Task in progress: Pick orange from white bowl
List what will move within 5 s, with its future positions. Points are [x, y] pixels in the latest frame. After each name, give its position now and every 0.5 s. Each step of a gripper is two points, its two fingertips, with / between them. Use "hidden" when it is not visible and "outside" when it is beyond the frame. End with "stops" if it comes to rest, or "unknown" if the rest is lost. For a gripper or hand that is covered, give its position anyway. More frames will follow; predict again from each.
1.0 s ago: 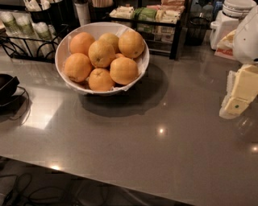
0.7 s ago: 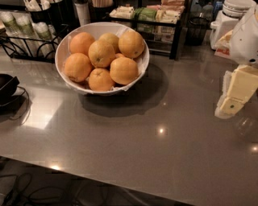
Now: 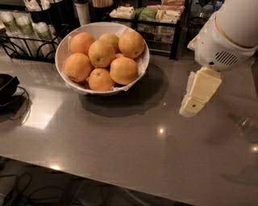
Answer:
robot gripper: [185, 114]/[188, 47] [168, 109]/[177, 45] [154, 103]/[167, 41] [147, 98]/[162, 38] [137, 94]/[153, 35] [127, 89]/[143, 32] [121, 86]/[139, 34] [119, 84]/[136, 40] [121, 81]/[133, 47] [120, 81]/[132, 48] [118, 81]/[129, 51]

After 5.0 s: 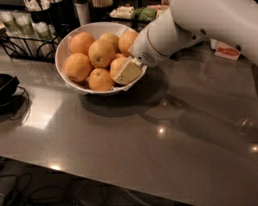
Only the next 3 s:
orange: [124, 71] [124, 71] [124, 71] [124, 71] [125, 70] [124, 69] [121, 63]
robot gripper: [118, 81]/[129, 51] [116, 83]/[125, 54] [116, 85]/[127, 57] [117, 85]/[129, 60] [117, 84]/[129, 61] [116, 83]/[129, 59] [113, 78]/[127, 53]

